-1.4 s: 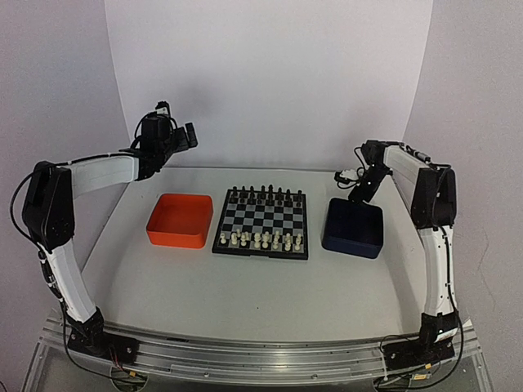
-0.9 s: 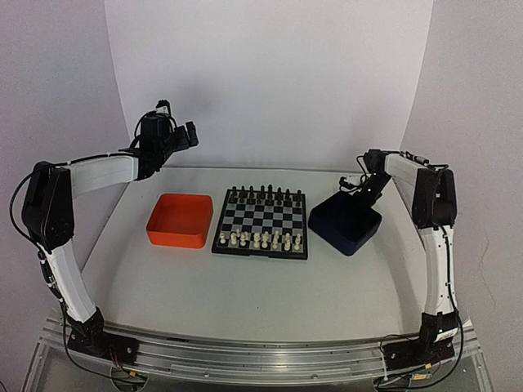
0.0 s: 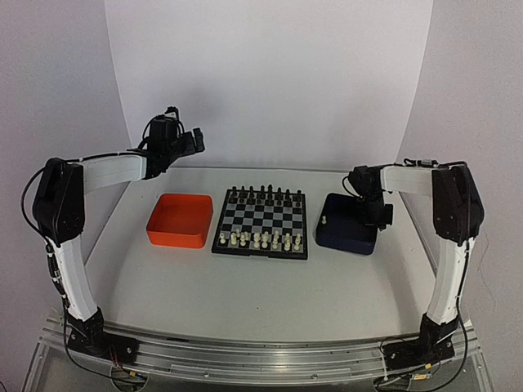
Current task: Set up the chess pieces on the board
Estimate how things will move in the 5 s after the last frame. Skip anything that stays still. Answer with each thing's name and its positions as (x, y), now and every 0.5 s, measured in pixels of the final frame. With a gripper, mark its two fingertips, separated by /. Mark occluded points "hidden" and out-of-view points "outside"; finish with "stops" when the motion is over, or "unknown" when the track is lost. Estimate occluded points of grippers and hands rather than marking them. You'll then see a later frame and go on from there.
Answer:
white chess pawn: (324, 220) (327, 219) (324, 218) (324, 218) (323, 218) (322, 218) (330, 218) hidden hidden (224, 224) (224, 227)
robot's left gripper: (173, 143)/(201, 136) (173, 142)/(201, 135) (169, 148)/(197, 140) (168, 149)/(195, 140) (168, 150)/(195, 141) (168, 151)/(195, 143) (165, 149)/(193, 140) (163, 154)/(190, 145) (162, 170)/(189, 161) (159, 174)/(186, 164) (157, 177)/(184, 168)
robot's right gripper: (376, 229)/(381, 229) (356, 219)/(372, 215) (326, 217)/(336, 212) (327, 215)/(335, 210) (323, 215)/(329, 210) (323, 214)/(324, 213) (327, 214)/(327, 213) (330, 194)/(331, 194) (240, 205)/(241, 204) (226, 219)/(226, 219) (226, 226)/(226, 225)

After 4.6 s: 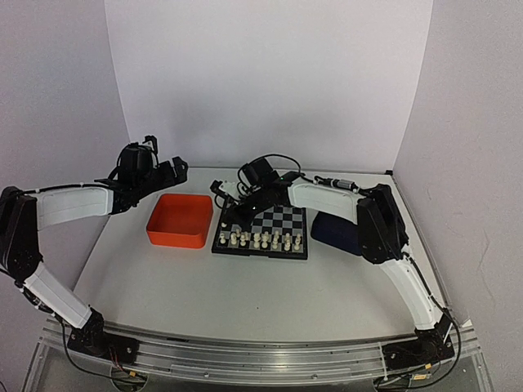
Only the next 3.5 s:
white chess pawn: (224, 224) (224, 228) (223, 231) stops
robot's left gripper: (159, 175)/(186, 166) (157, 178)/(184, 169) (156, 179)/(183, 170) (155, 180)/(183, 171) (157, 181)/(184, 173) (156, 180)/(183, 171) (153, 176)/(179, 166) (138, 185)/(163, 172)
robot's right gripper: (225, 221)/(226, 220) (226, 226)/(226, 225) (225, 226)/(225, 225) (225, 230)/(225, 230) (224, 233)/(226, 229) (224, 230)/(230, 221) (283, 167)/(308, 162) (367, 213)/(394, 214)

